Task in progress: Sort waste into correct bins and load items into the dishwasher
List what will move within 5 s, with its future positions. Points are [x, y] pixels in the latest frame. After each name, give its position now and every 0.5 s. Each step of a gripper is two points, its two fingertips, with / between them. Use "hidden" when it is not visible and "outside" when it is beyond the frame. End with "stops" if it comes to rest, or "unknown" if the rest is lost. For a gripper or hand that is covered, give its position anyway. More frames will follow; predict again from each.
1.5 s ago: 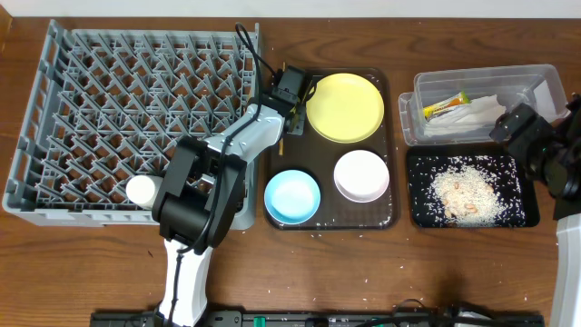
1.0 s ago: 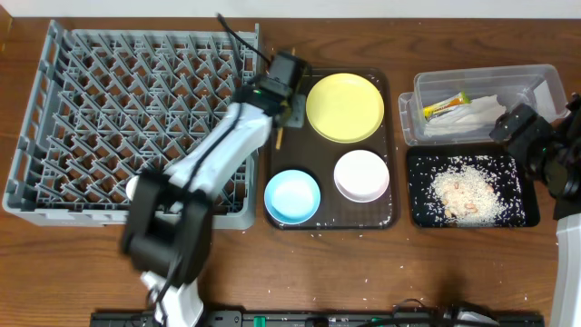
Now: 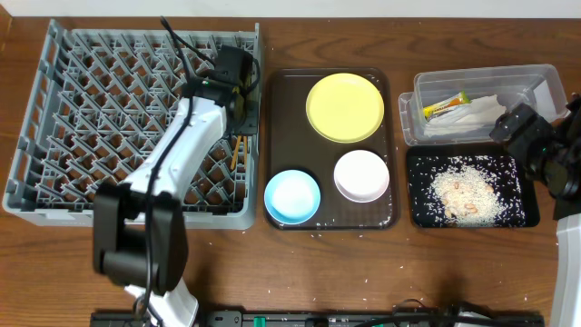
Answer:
white bowl: [361, 176] [361, 176] [361, 176] hidden hidden [167, 112] [176, 114] [197, 126] [210, 133] stops
robot's left gripper: [230, 122]/[244, 123] [290, 120]/[310, 125] [330, 158]/[346, 164] [340, 173]/[342, 173] [254, 115]/[256, 115] [127, 104]/[129, 104] [157, 108]/[159, 108] [181, 112]/[194, 117] [228, 124]/[235, 125] [223, 124]/[225, 124] [197, 120]/[199, 120]

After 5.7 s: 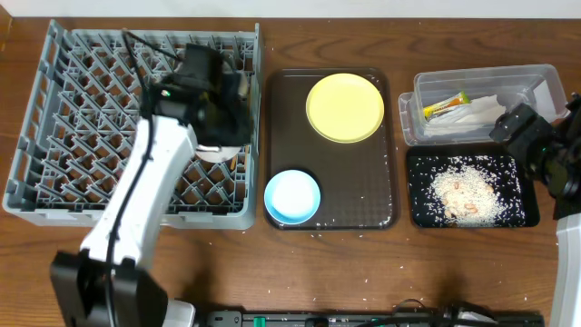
light blue bowl: [292, 197] [304, 196] [341, 193] [341, 193] [336, 187] [256, 146] [141, 103] [120, 116] [129, 117] [147, 121] [160, 128]
robot's left gripper: [246, 133]/[247, 133] [299, 185]/[300, 185] [363, 203]/[366, 204] [306, 172]/[324, 177] [323, 194]/[324, 194] [226, 118]/[228, 118] [98, 101]/[100, 101] [94, 114]/[96, 114] [117, 111]/[118, 112] [142, 109]/[153, 114] [161, 102]/[162, 102]

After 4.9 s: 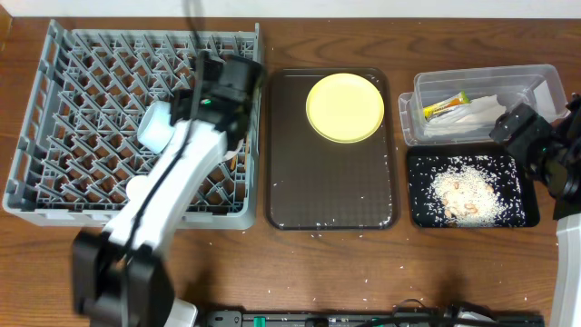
robot's left gripper: [174, 103]/[176, 104] [129, 115]/[131, 114] [178, 125]/[179, 124] [160, 121]/[162, 120] [159, 130]/[160, 129] [163, 131]/[165, 131] [170, 138]/[175, 136] [135, 146]/[168, 138] [215, 121]/[242, 125] [249, 114]/[275, 119] [241, 117]/[268, 122]
robot's right gripper: [501, 119]/[540, 153] [501, 119]/[540, 153] [501, 119]/[540, 153] [501, 119]/[540, 153] [501, 119]/[539, 153] [501, 119]/[539, 153] [501, 119]/[540, 153] [501, 119]/[539, 153] [501, 119]/[540, 153] [496, 117]/[532, 152] [390, 129]/[413, 151]

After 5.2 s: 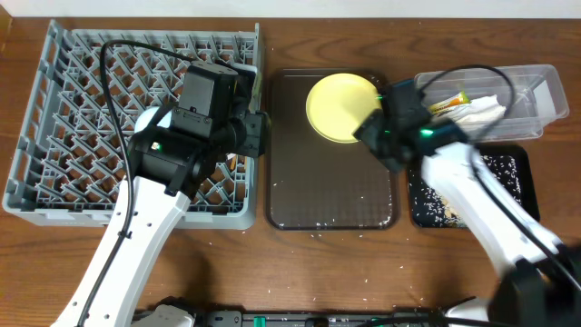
yellow plate: [345, 108] [343, 112] [334, 125] [326, 128] [314, 146] [210, 117] hidden hidden [94, 158] hidden hidden
robot's left gripper: [240, 118]/[267, 123] [238, 119]/[265, 124] [238, 117]/[272, 124] [267, 119]/[301, 129] [284, 125]/[288, 126] [177, 96]/[182, 97] [95, 77]/[100, 78] [109, 87]/[114, 90] [101, 74]/[138, 90] [99, 84]/[143, 87] [116, 107]/[178, 119]
robot's right gripper: [361, 128]/[383, 149] [353, 133]/[364, 146] [379, 139]/[379, 139] [365, 121]/[365, 121] [348, 129]/[350, 127] [348, 131]/[377, 119] [352, 131]/[385, 119] [352, 134]/[386, 122] [353, 135]/[388, 123] [353, 136]/[388, 127] [379, 137]/[422, 112]

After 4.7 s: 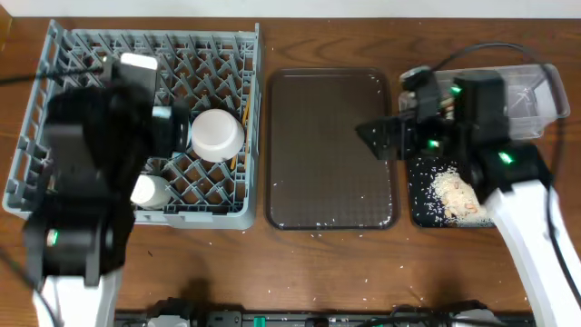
robot's left gripper: [122, 90]/[178, 99] [119, 110]/[181, 122] [119, 110]/[182, 122] [117, 109]/[184, 122] [117, 109]/[184, 122] [117, 109]/[184, 122] [104, 161]/[168, 158] [134, 190]/[185, 182] [149, 195]/[195, 187] [150, 189]/[196, 183] [150, 190]/[196, 183]
robot's right gripper: [358, 128]/[395, 116] [383, 145]/[428, 118] [415, 152]/[469, 135] [418, 191]/[469, 182] stops

